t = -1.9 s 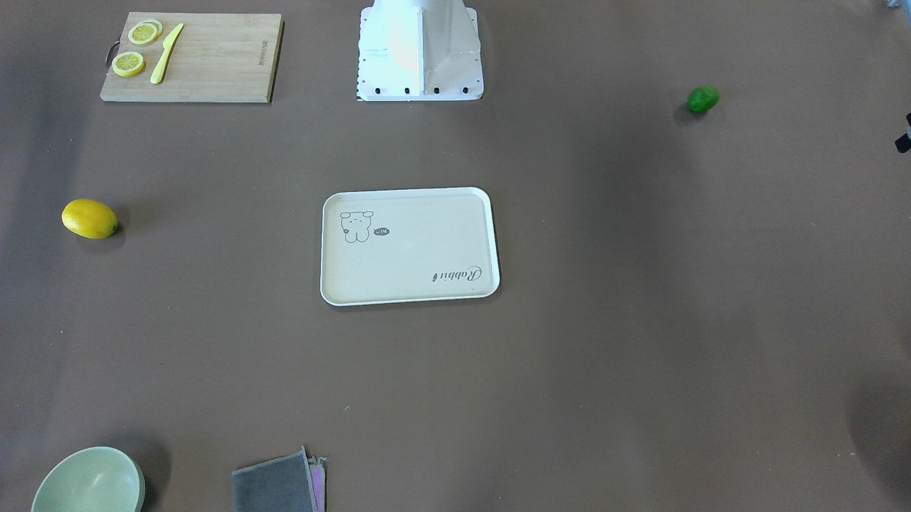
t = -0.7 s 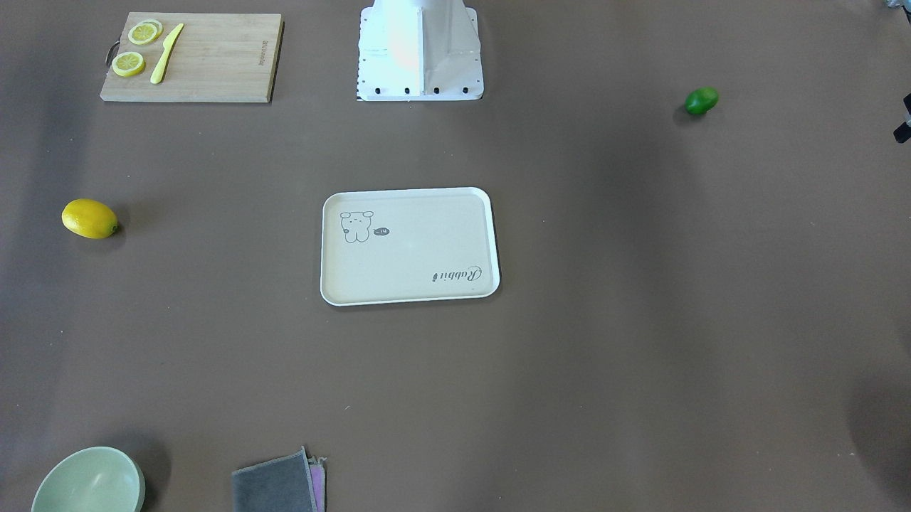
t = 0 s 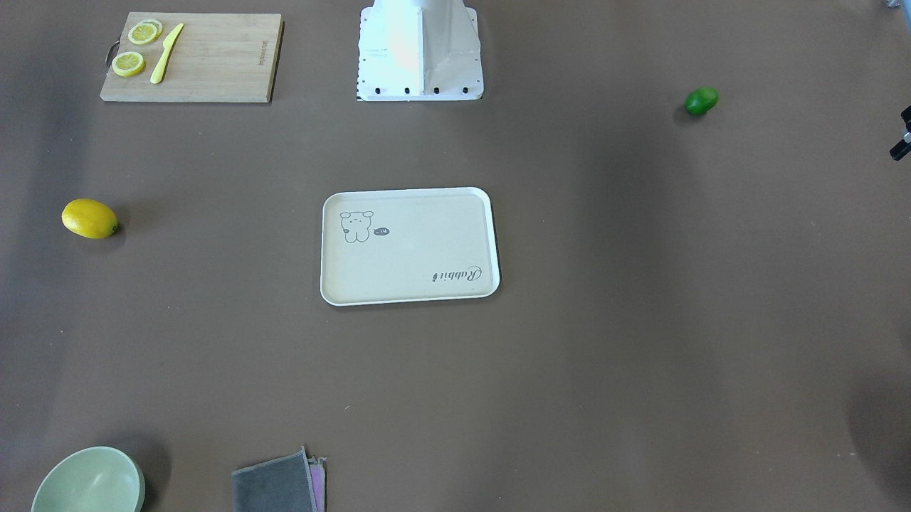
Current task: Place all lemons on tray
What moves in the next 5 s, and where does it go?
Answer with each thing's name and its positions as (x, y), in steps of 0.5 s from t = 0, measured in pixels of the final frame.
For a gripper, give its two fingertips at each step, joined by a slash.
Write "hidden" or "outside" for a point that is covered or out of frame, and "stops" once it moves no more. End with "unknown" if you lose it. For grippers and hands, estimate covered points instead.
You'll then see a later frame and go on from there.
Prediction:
green lime: (700, 101) (700, 101) (700, 101) (700, 101) (700, 101) (700, 101) (700, 101) (700, 101) (700, 101) (699, 100) (668, 108)
robot's left gripper: outside/(895, 158) (899, 180)/(844, 152) (818, 152)/(777, 121) (785, 122)/(753, 90) (752, 111)/(726, 78) (734, 111)/(711, 78) (725, 120)/(702, 87) (718, 118)/(697, 85) (712, 115)/(696, 89) (707, 111)/(696, 94) (683, 115)/(673, 96)

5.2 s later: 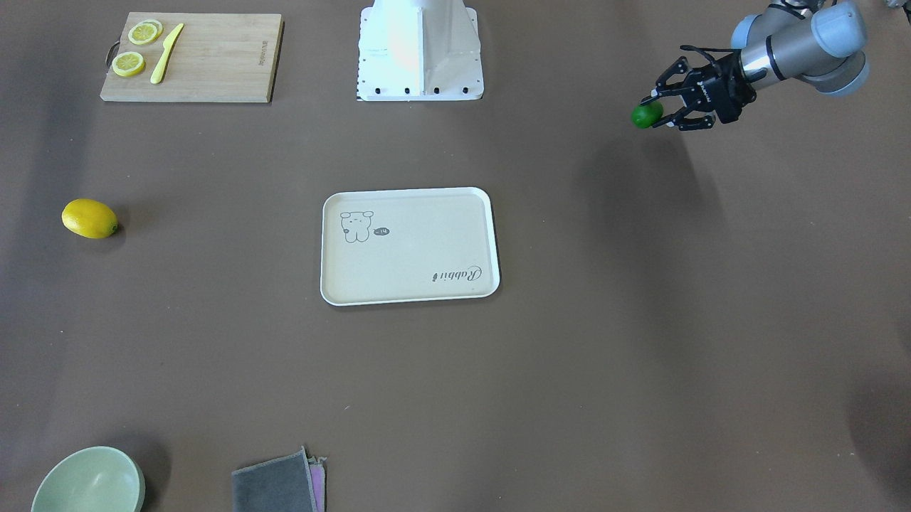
green lime: (646, 114) (588, 153) (528, 191) (485, 221) (474, 239) (463, 258) stops
robot's left gripper: (653, 126)/(643, 107) (598, 162)/(585, 142) (537, 203)/(519, 185) (476, 232)/(454, 218) (449, 242)/(426, 230) (461, 234)/(416, 209) (549, 231)/(500, 206) (737, 232)/(686, 206) (835, 226)/(779, 199) stops
robot's right gripper: outside outside outside outside outside outside outside outside outside (32, 167)/outside (77, 169)/(27, 203)

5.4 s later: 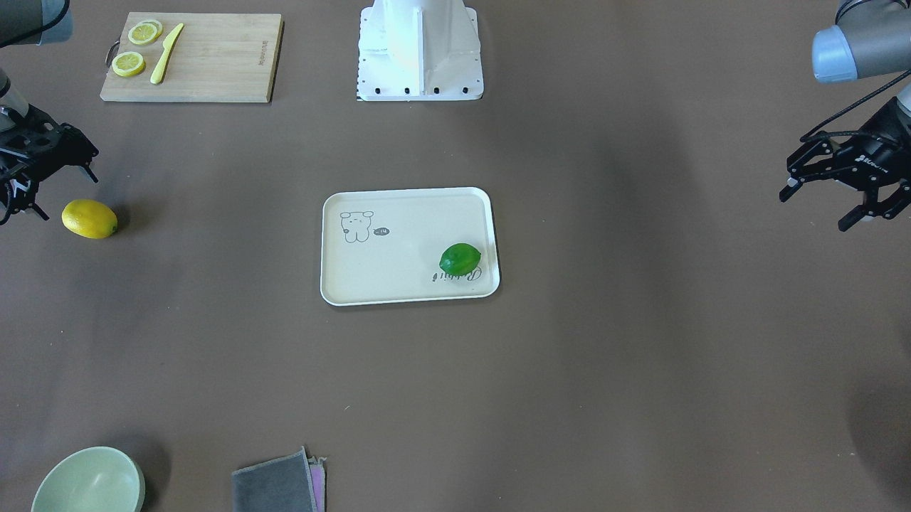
green lime: (460, 259) (460, 259) (460, 259) (460, 259) (460, 259) (460, 259) (460, 259) (462, 262) (470, 271) (475, 277) (475, 277)
yellow lemon: (90, 219) (90, 219) (94, 219) (102, 219) (166, 215) (285, 207) (363, 214) (409, 228) (436, 238) (455, 246) (455, 246)
robot's left gripper: (839, 227)/(783, 200) (839, 227)/(783, 200) (839, 227)/(783, 200) (838, 227)/(783, 200) (838, 227)/(783, 200) (837, 228)/(782, 201) (836, 230)/(781, 204) (836, 231)/(781, 205) (848, 231)/(792, 205) outside/(891, 196) outside
robot's right gripper: (94, 182)/(47, 215) (108, 204)/(64, 237) (107, 205)/(65, 237) (108, 211)/(77, 234) (174, 211)/(139, 229) (308, 207)/(273, 216) (382, 212)/(345, 218) (387, 212)/(334, 221) (302, 235)/(242, 244) (103, 235)/(29, 244) outside

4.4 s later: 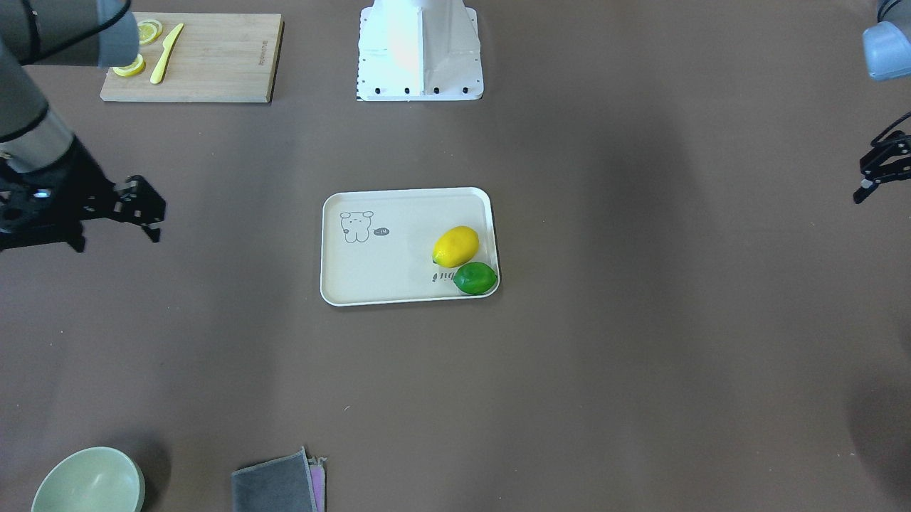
robot's left gripper: outside/(860, 201) outside outside outside outside outside outside stops
robot's right gripper: (157, 238)/(88, 247) outside outside outside outside outside outside outside outside outside outside

